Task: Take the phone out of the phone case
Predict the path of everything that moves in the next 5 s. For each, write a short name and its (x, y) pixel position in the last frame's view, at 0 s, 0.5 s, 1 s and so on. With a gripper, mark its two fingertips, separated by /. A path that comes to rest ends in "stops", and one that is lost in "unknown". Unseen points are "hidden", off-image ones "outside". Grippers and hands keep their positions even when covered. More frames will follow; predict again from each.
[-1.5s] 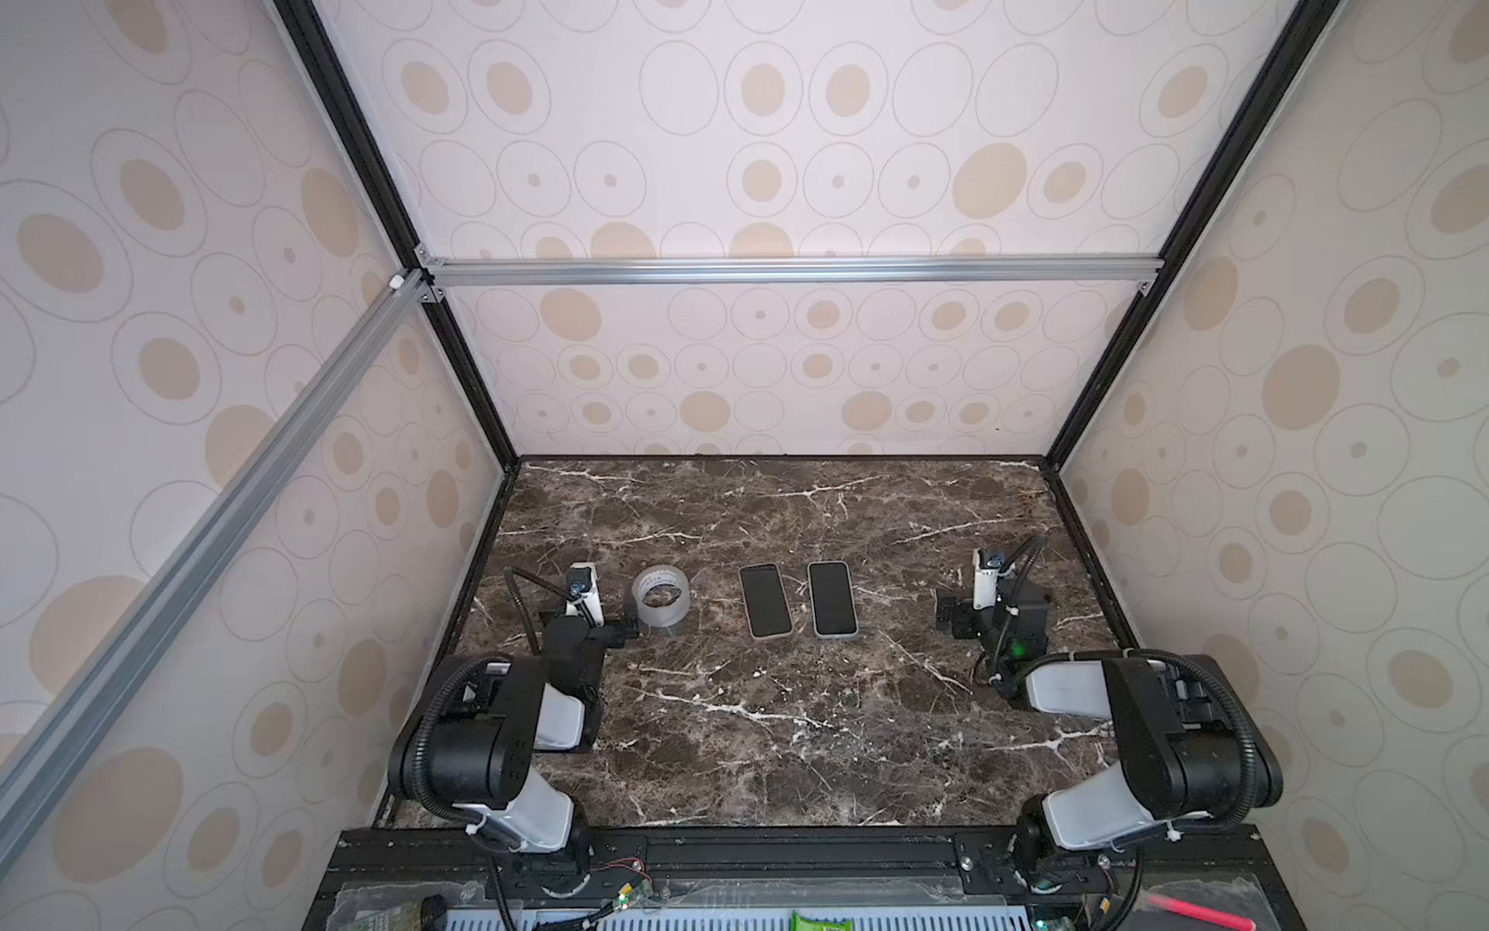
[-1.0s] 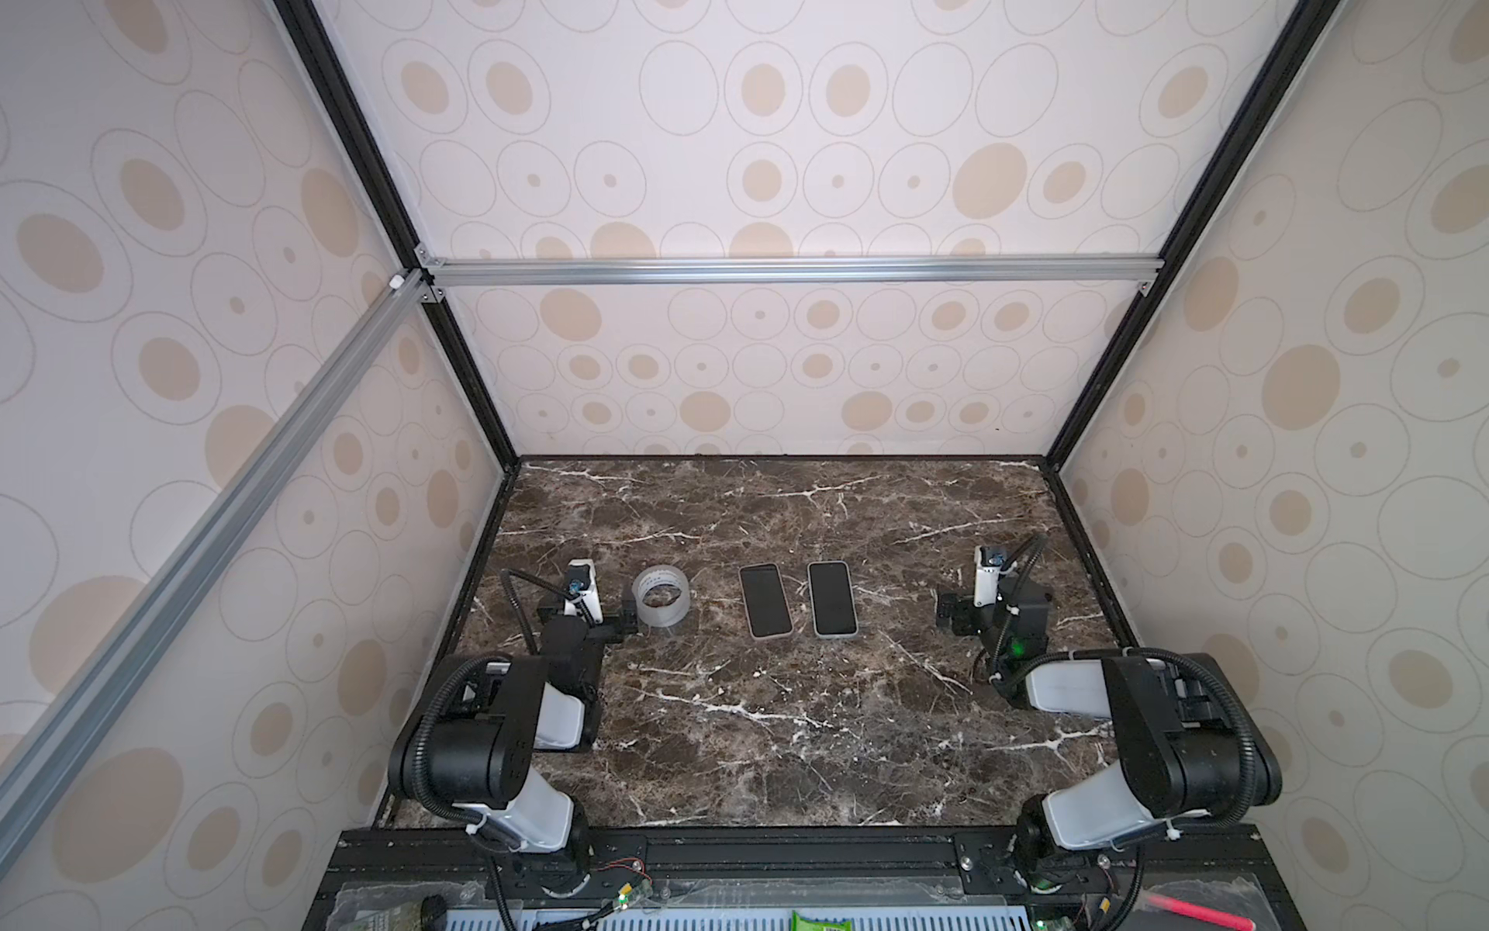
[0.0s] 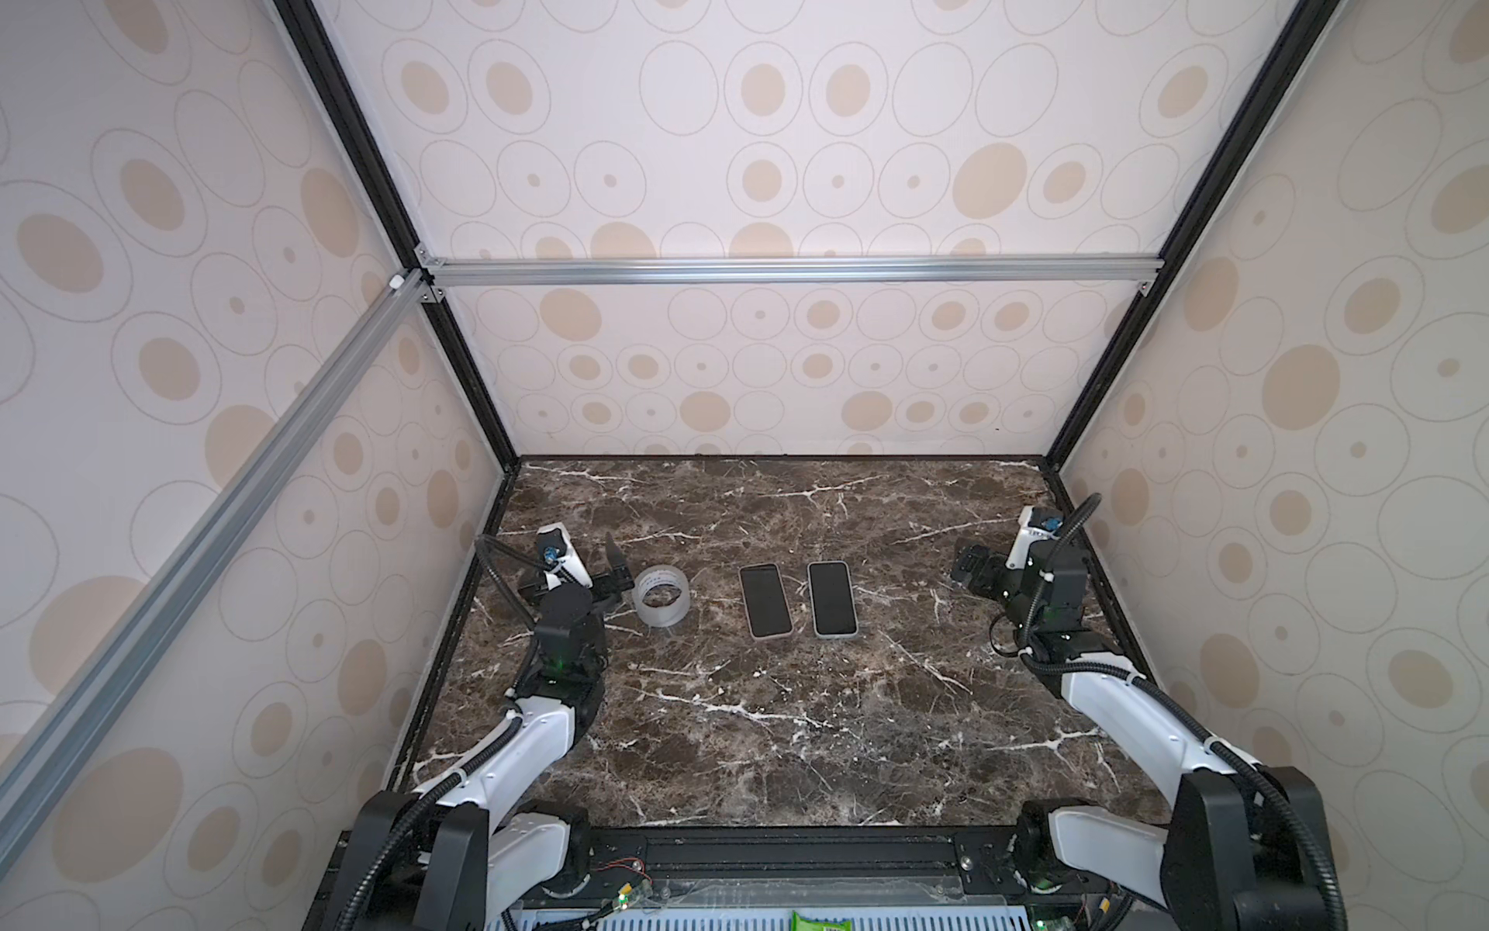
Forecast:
left gripper: (612, 542)/(630, 580) (637, 547)/(656, 572) (662, 551)/(682, 565) (671, 557)/(692, 563) (655, 564)/(678, 567) (650, 566)/(673, 569) (649, 566)/(672, 570) (649, 566)/(672, 570) (649, 566)/(672, 569) (650, 564)/(674, 565) (653, 558)/(682, 556)
right gripper: (959, 547)/(952, 577) (889, 559)/(887, 590) (819, 572)/(823, 602) (766, 589)/(785, 612) (738, 612)/(786, 616) (734, 621)/(791, 618) (737, 624)/(793, 619) stops

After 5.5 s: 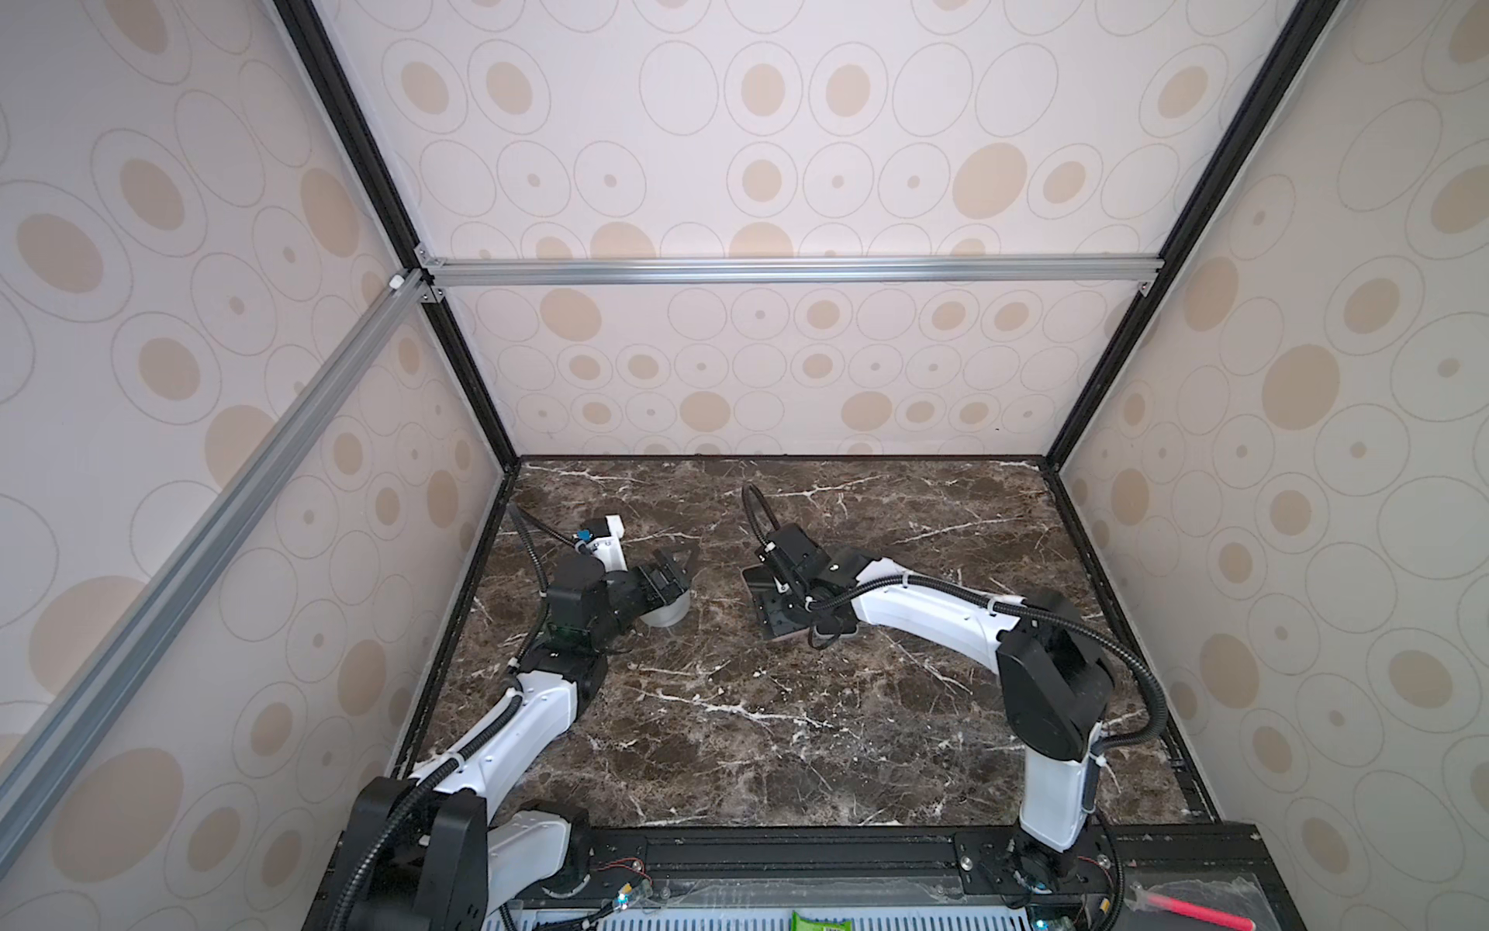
black phone in pink case: (770, 603) (765, 597) (762, 596) (754, 596) (751, 593) (758, 579) (768, 560) (773, 542) (775, 525) (777, 508) (771, 499)
left gripper: (658, 552)/(693, 556) (684, 555)/(708, 568) (695, 557)/(716, 574) (705, 560)/(722, 580) (719, 568)/(727, 583) (735, 559)/(736, 570) (750, 537)/(749, 547) (756, 518)/(753, 527) (755, 502)/(752, 510) (754, 485)/(752, 492) (744, 479)/(744, 486)
right gripper: (761, 619)/(798, 612) (758, 621)/(796, 613) (757, 623)/(794, 614) (749, 620)/(786, 609) (745, 618)/(784, 606) (762, 601)/(791, 596) (791, 576)/(803, 581) (799, 561)/(803, 569) (792, 552)/(797, 560) (785, 544)/(790, 551) (787, 533)/(792, 540)

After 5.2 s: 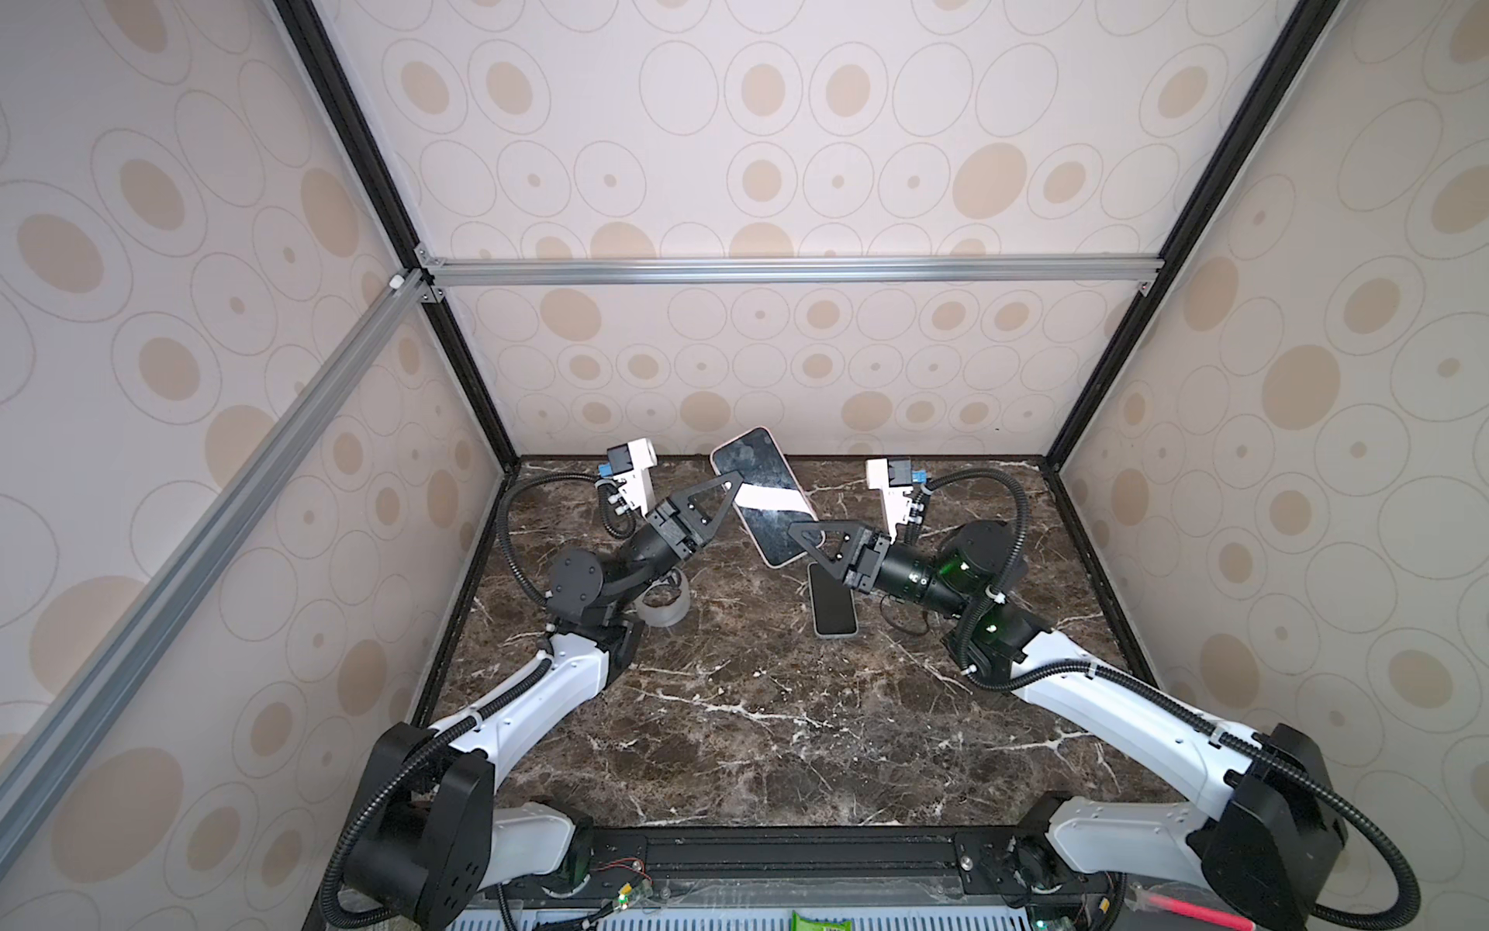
black phone in pink case: (768, 496) (770, 498) (771, 501) (771, 500) (767, 492) (762, 485) (764, 483) (765, 484) (766, 479) (767, 471) (772, 461)
left gripper: (740, 477)/(740, 484) (749, 484)/(748, 491) (758, 491)/(756, 498) (761, 493)/(759, 500) (756, 485)/(755, 492) (751, 478)/(751, 485) (752, 476)/(752, 483) (754, 476)/(754, 483) (753, 470)/(754, 477) (752, 463)/(754, 470) (756, 452)/(758, 459)
right gripper: (789, 528)/(793, 535) (793, 527)/(798, 534) (798, 527)/(802, 534) (806, 521)/(811, 528) (821, 509)/(825, 516) (836, 496)/(839, 503) (838, 492)/(840, 499) (834, 495)/(836, 502) (832, 490)/(834, 497) (831, 480)/(833, 487) (835, 463)/(836, 470)

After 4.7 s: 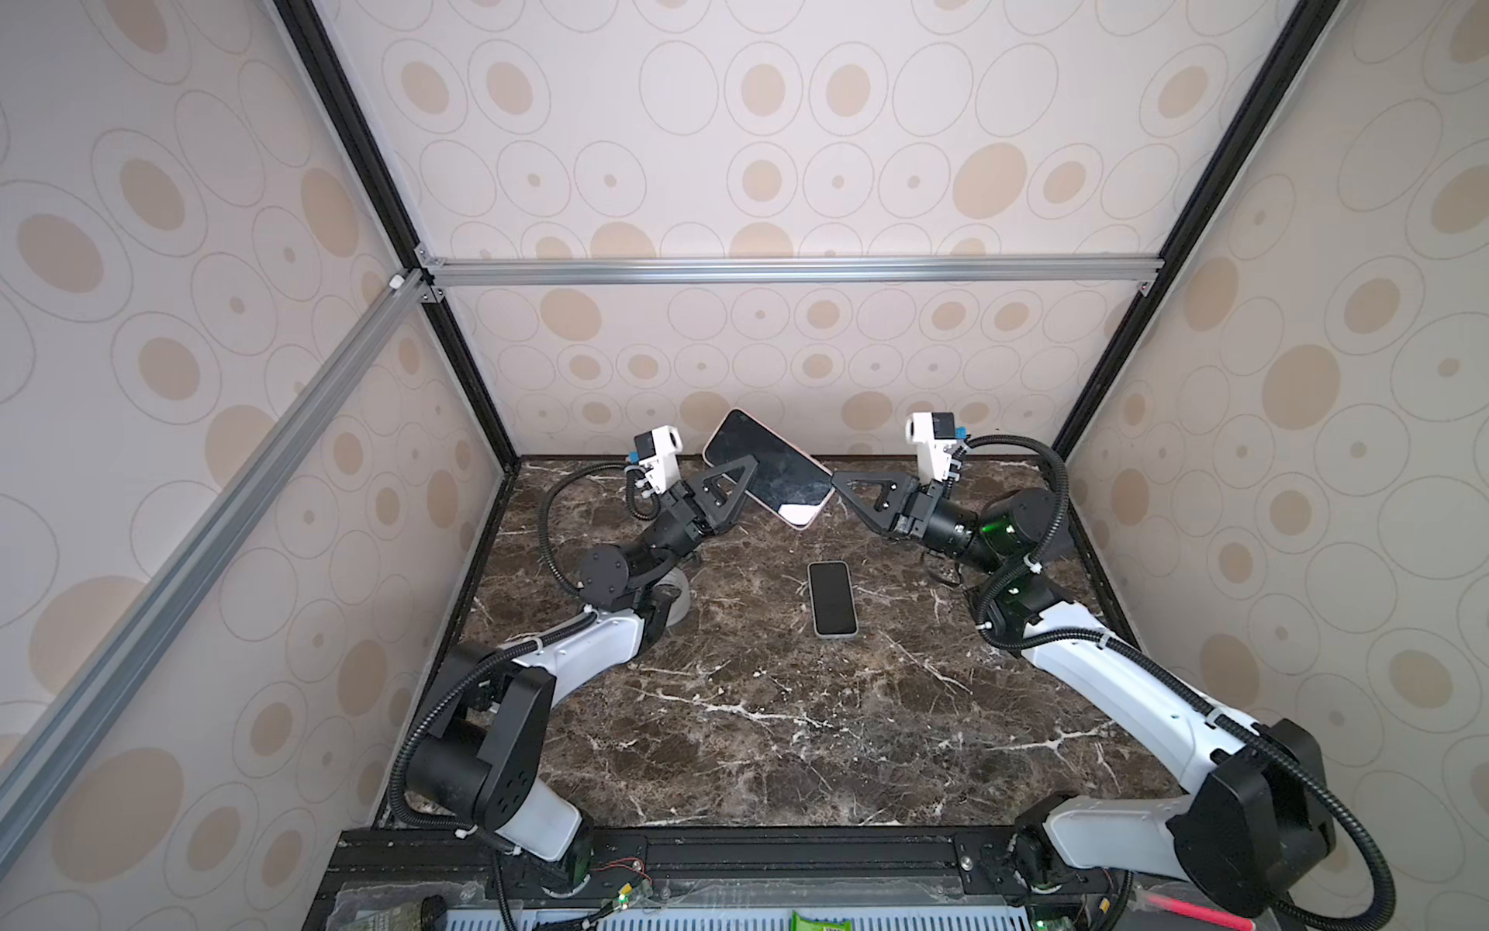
black phone in pink case: (768, 468) (775, 456) (786, 433) (796, 414) (805, 396) (838, 429) (832, 438) (826, 440) (826, 440) (827, 445) (833, 457)
left gripper: (751, 461)/(754, 468) (758, 447)/(761, 454) (770, 426)/(772, 433) (777, 407)/(779, 414) (789, 386)/(791, 393) (824, 417)/(824, 424) (815, 428)/(813, 435) (808, 429)/(806, 436) (810, 429)/(808, 436) (813, 434)/(811, 441) (820, 443)/(818, 450)
right gripper: (831, 477)/(833, 484) (838, 454)/(838, 461) (849, 426)/(849, 435) (861, 407)/(859, 417) (879, 386)/(875, 396) (868, 431)/(871, 438) (859, 488)/(861, 495) (849, 511)/(849, 518) (841, 511)/(842, 518) (840, 517)/(843, 524) (855, 528)/(858, 535)

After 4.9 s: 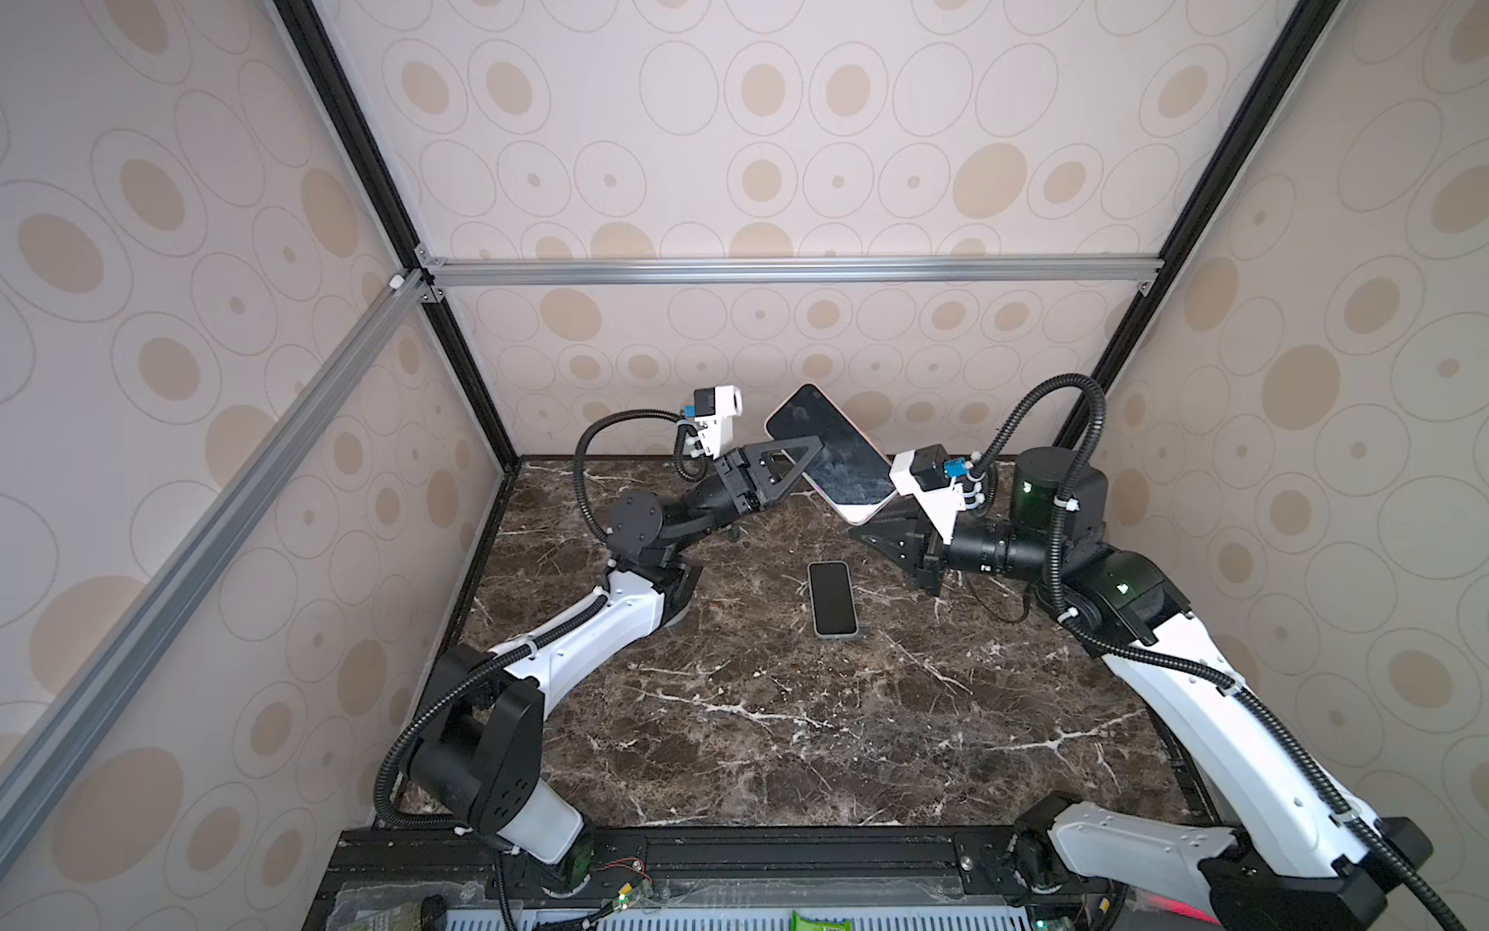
black phone in pink case: (831, 454) (842, 468) (817, 435) (805, 419) (801, 415) (798, 412) (802, 405) (806, 393) (809, 376) (814, 365) (817, 358)
left gripper: (819, 440)/(817, 447) (826, 456)/(824, 463) (801, 425)/(800, 432) (788, 409)/(788, 416) (783, 405)/(783, 412) (779, 403)/(779, 410) (785, 395)/(785, 402) (790, 382)/(790, 389) (795, 366)/(795, 373) (800, 356)/(800, 363) (803, 349)/(805, 356)
right gripper: (852, 528)/(854, 535) (870, 528)/(872, 535) (883, 470)/(879, 477) (883, 440)/(878, 448) (874, 428)/(872, 437) (866, 420)/(866, 429) (869, 411)/(868, 420) (874, 399)/(871, 407) (879, 383)/(872, 390) (884, 368)/(877, 375) (886, 356)/(879, 363)

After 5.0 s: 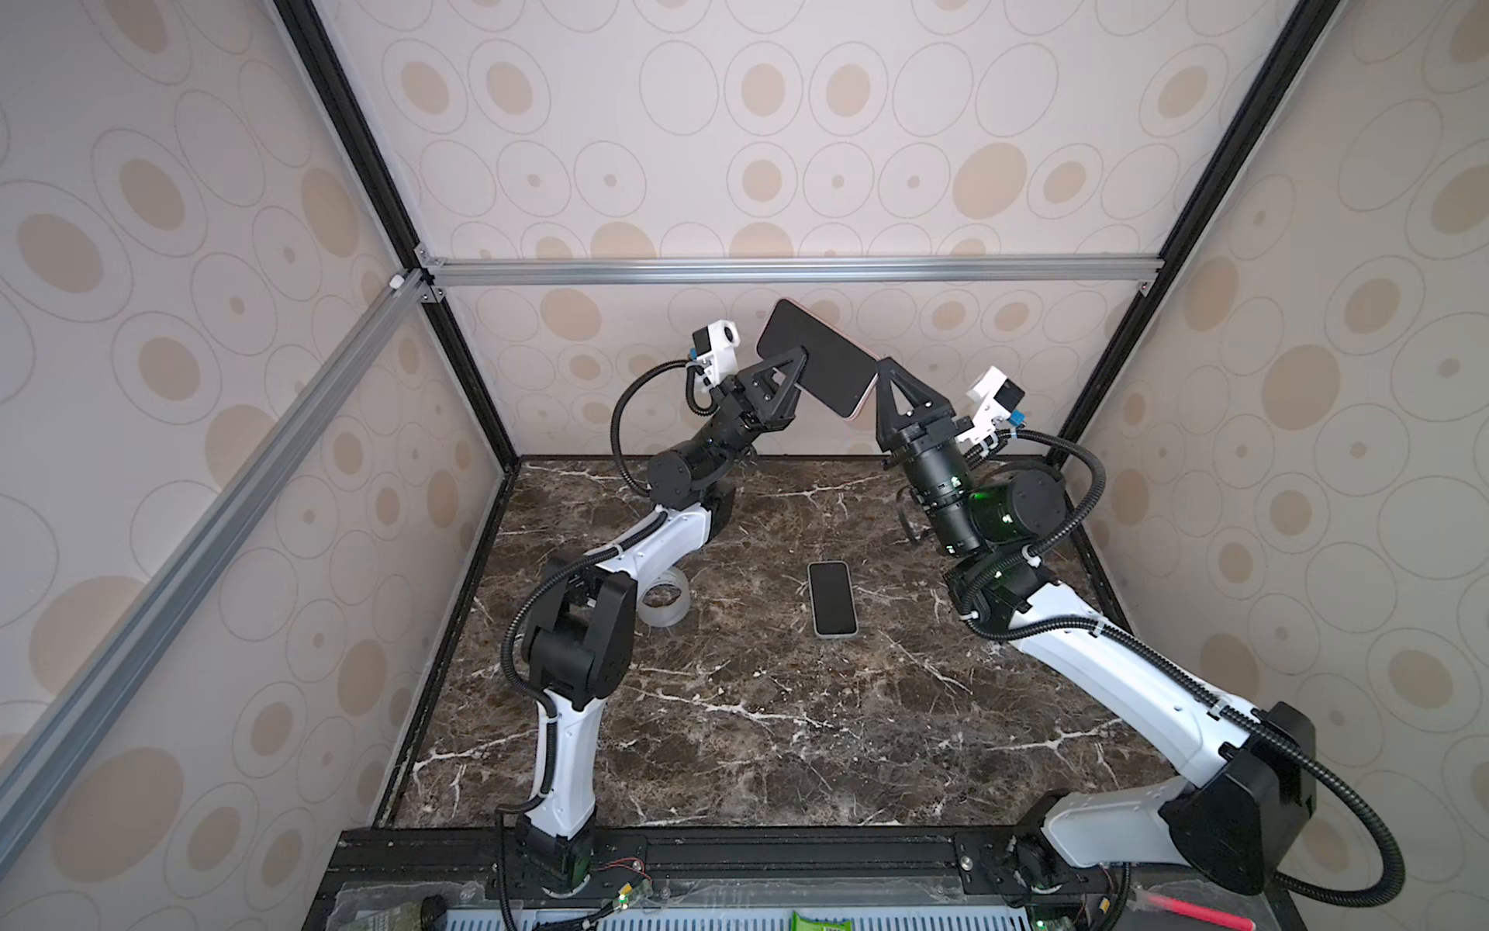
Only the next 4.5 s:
black phone in pink case: (817, 358) (814, 344) (834, 367) (853, 389) (872, 412) (862, 421) (853, 428) (852, 431) (852, 444) (848, 448)
left gripper: (803, 349)/(805, 356) (800, 337)/(803, 344) (819, 359)/(820, 366) (838, 381)/(837, 388) (856, 403)/(854, 410) (846, 412)/(845, 419) (837, 418)/(837, 425) (836, 420)/(833, 427) (837, 435)/(835, 442) (838, 439)/(835, 446)
right gripper: (886, 356)/(879, 363) (889, 342)/(879, 349) (908, 379)/(899, 386) (927, 415)/(918, 422) (947, 452)/(938, 459) (918, 470)/(899, 482) (894, 486)/(867, 503) (893, 488)/(871, 508) (915, 475)/(897, 488) (896, 466)/(893, 475)

